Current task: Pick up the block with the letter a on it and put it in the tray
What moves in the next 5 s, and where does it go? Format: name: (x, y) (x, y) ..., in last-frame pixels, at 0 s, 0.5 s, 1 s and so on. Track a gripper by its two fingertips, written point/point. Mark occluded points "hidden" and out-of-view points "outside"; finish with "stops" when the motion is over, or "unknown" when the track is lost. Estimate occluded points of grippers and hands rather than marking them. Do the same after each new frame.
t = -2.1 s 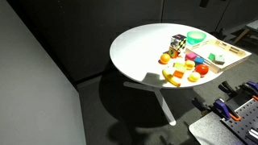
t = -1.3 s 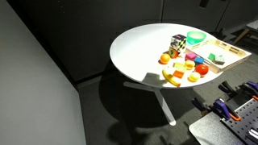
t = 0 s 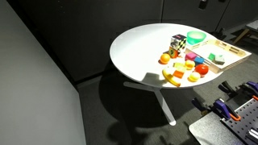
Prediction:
gripper: (221, 3)/(202, 10) (215, 17)/(198, 23) (218, 21)/(201, 25) (222, 18)/(205, 22) (220, 19)/(203, 23) (217, 23)/(201, 26) (213, 24)/(200, 28) (212, 22)/(200, 26) (212, 22)/(200, 26) (210, 23)/(198, 27) (206, 20)/(194, 23)

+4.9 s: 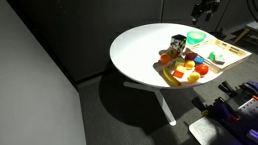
gripper: (206, 21)/(195, 24) (203, 19)/(191, 22) (198, 24)/(187, 28) (193, 25)/(183, 29) (191, 25)/(181, 29) (191, 27)/(182, 32) (191, 28)/(182, 32) (189, 33)/(181, 37) (187, 35)/(178, 39) (185, 36)/(179, 39) (183, 38)/(180, 39)

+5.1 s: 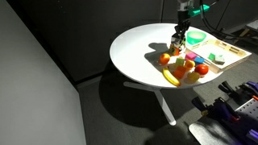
black and white patterned block: (178, 41) (178, 36) (183, 35) (188, 34) (194, 34) (196, 36) (198, 38) (201, 40) (207, 40) (213, 40) (215, 40)
gripper: (183, 37)/(181, 38) (183, 33)/(181, 33) (185, 30)/(184, 31) (194, 27)/(193, 28) (199, 31)/(197, 31) (200, 36)/(199, 36) (201, 37)/(199, 38) (207, 37)/(205, 38) (213, 37)/(211, 37) (219, 37)/(217, 37) (221, 37)/(219, 37)

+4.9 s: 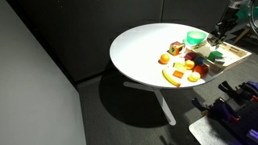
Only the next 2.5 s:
black and white patterned block: (215, 40) (215, 39) (217, 44) (220, 48) stops
gripper: (221, 37)/(219, 37) (222, 36)/(218, 37) (226, 35)/(215, 37) (225, 35)/(213, 37) (220, 30)/(210, 33) (218, 24)/(208, 28)

